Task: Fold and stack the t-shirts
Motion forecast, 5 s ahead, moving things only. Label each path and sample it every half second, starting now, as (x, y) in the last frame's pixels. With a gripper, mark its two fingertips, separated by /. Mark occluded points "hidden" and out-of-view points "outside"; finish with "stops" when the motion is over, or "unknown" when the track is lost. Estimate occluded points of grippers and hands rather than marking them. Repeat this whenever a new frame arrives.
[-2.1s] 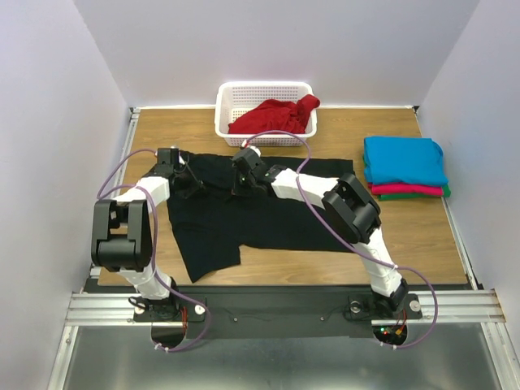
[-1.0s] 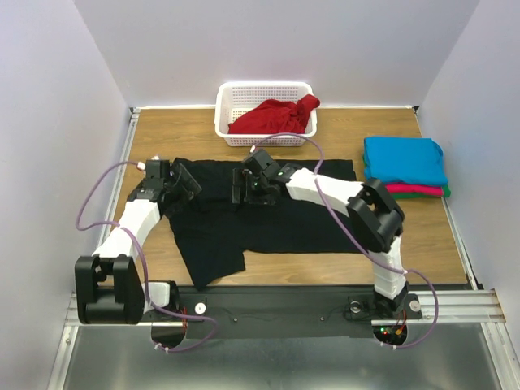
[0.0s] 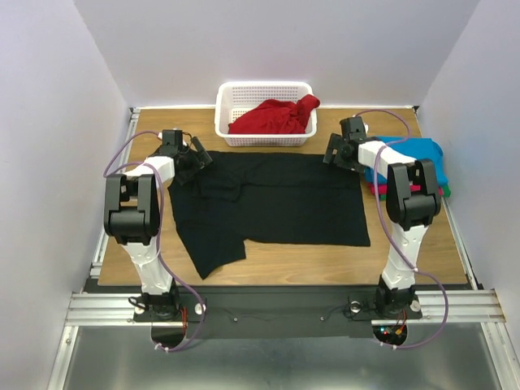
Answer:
black t-shirt: (258, 204) (259, 195) (259, 195) (259, 195) (260, 195) (261, 194) stops
left gripper: (211, 160)/(190, 180) (217, 174)/(197, 193) (227, 210)/(207, 229) (222, 236)/(201, 261) (217, 237)/(203, 259) (212, 241)/(207, 251) (212, 241)/(209, 245) (213, 239)/(211, 243) (213, 239)/(211, 243) (215, 238)/(212, 243) (221, 222)/(218, 226)
right gripper: (326, 162)/(353, 171) (333, 158)/(360, 170) (345, 166)/(370, 180) (352, 181)/(376, 196) (353, 192)/(378, 208) (354, 210)/(380, 231) (354, 220)/(380, 242) (359, 228)/(374, 243) (362, 228)/(368, 235) (364, 226)/(367, 230) (361, 213)/(365, 218)

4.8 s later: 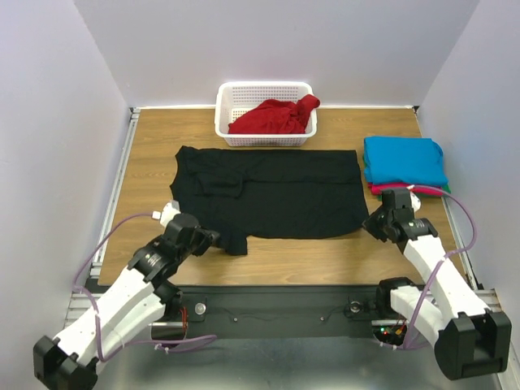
black t-shirt: (263, 197) (267, 189) (268, 183) (268, 179) (268, 178) (268, 178) (268, 178) (252, 191) (238, 200) (235, 200) (232, 201)
left gripper: (219, 235)/(217, 239) (221, 203)/(218, 208) (213, 181)/(210, 185) (211, 163)/(208, 167) (214, 152)/(207, 160) (217, 150)/(198, 168) (222, 160)/(200, 181) (210, 151)/(189, 174) (210, 151)/(189, 173) (231, 173)/(208, 194) (251, 230)/(228, 245)
right gripper: (363, 223)/(366, 228) (359, 199)/(362, 204) (354, 180)/(358, 185) (353, 173)/(357, 178) (350, 170)/(359, 179) (343, 165)/(363, 179) (327, 159)/(356, 174) (302, 205)/(329, 213) (288, 242)/(315, 246) (291, 250)/(319, 253) (299, 260)/(328, 267)

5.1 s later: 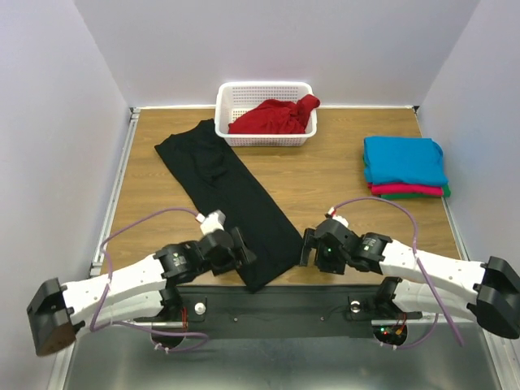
black t-shirt: (232, 201) (232, 201) (233, 201) (237, 203) (249, 214) (234, 195) (229, 192) (226, 190) stops
left gripper: (255, 258)/(234, 271) (262, 281)/(249, 298) (266, 281)/(261, 293) (275, 286)/(272, 291) (291, 290)/(288, 294) (264, 250)/(260, 255) (238, 227)/(235, 231) (220, 211)/(217, 215) (218, 207)/(214, 212) (227, 202)/(209, 220) (239, 197)/(214, 221)
right gripper: (302, 264)/(331, 273) (302, 255)/(326, 264) (300, 246)/(313, 252) (310, 243)/(314, 247) (327, 242)/(331, 246) (292, 205)/(296, 208) (268, 185)/(272, 188) (250, 172)/(255, 175) (247, 172)/(253, 174) (247, 177)/(265, 178) (262, 188)/(273, 188)

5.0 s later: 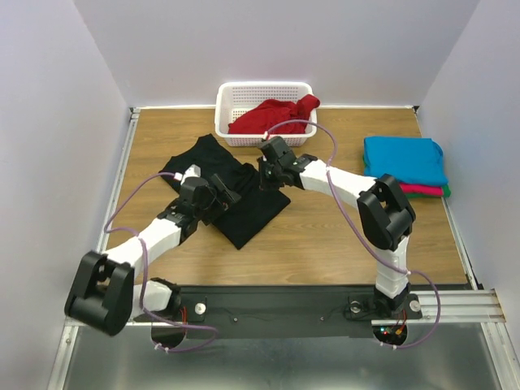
black t-shirt: (226, 189) (226, 189) (226, 189) (226, 189) (226, 190) (242, 202) (260, 213) (252, 197) (246, 190) (271, 204) (278, 209)
left gripper: (239, 197)/(214, 221) (243, 189)/(220, 210) (243, 176)/(221, 194) (273, 195)/(256, 220) (283, 211)/(271, 231) (296, 225)/(288, 237) (309, 231)/(303, 238) (283, 203)/(277, 208) (272, 195)/(265, 198) (298, 209)/(290, 212) (296, 209)/(288, 213)
right gripper: (262, 188)/(273, 188) (280, 204)/(293, 207) (292, 209)/(313, 214) (313, 210)/(336, 219) (321, 212)/(343, 222) (330, 209)/(351, 220) (345, 201)/(365, 215) (354, 196)/(373, 211) (348, 197)/(368, 212) (355, 197)/(374, 213) (358, 197)/(377, 213)

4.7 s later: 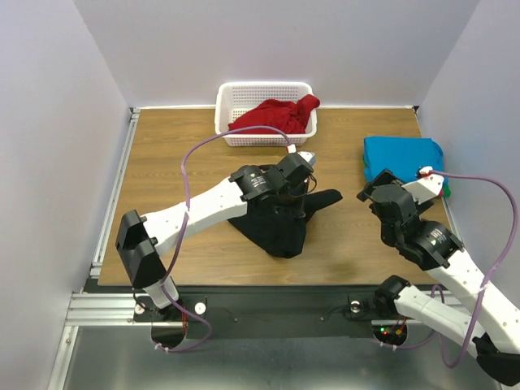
black t-shirt: (279, 210) (277, 209) (274, 209) (270, 208) (261, 203) (254, 200) (251, 199) stops
left gripper: (304, 214)/(296, 217) (292, 207)/(284, 210) (280, 201)/(273, 204) (269, 195)/(262, 198) (257, 193)/(250, 196) (243, 193)/(236, 196) (239, 193)/(232, 198) (238, 185)/(230, 197) (256, 178)/(240, 194) (262, 191)/(239, 204) (250, 207)/(229, 222)
right gripper: (359, 197)/(378, 214) (357, 197)/(376, 213) (356, 197)/(374, 213) (354, 197)/(373, 213) (353, 197)/(372, 213) (351, 197)/(370, 213) (350, 198)/(369, 213) (349, 198)/(368, 213) (346, 201)/(363, 214) (317, 196)/(330, 205) (275, 186)/(285, 190)

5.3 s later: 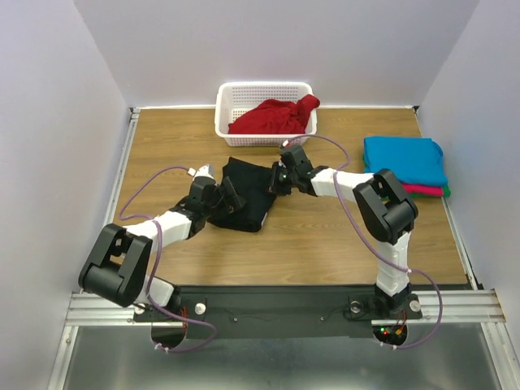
black t-shirt: (243, 195) (248, 198) (254, 200) (259, 202) (272, 215) (274, 217) (275, 215) (277, 212) stops
left gripper: (244, 201)/(223, 217) (254, 194)/(231, 208) (266, 207)/(242, 221) (260, 219)/(239, 233) (239, 203)/(217, 219) (241, 205)/(227, 216) (242, 202)/(237, 208) (247, 196)/(239, 203) (252, 190)/(238, 201) (238, 201)/(218, 217) (229, 204)/(208, 223)
right gripper: (271, 190)/(280, 194) (285, 200)/(305, 209) (273, 184)/(292, 192) (280, 202)/(293, 207) (292, 208)/(311, 213) (292, 190)/(308, 196) (297, 190)/(304, 193) (299, 188)/(309, 193) (300, 186)/(317, 194) (304, 203)/(323, 208) (306, 204)/(315, 207)

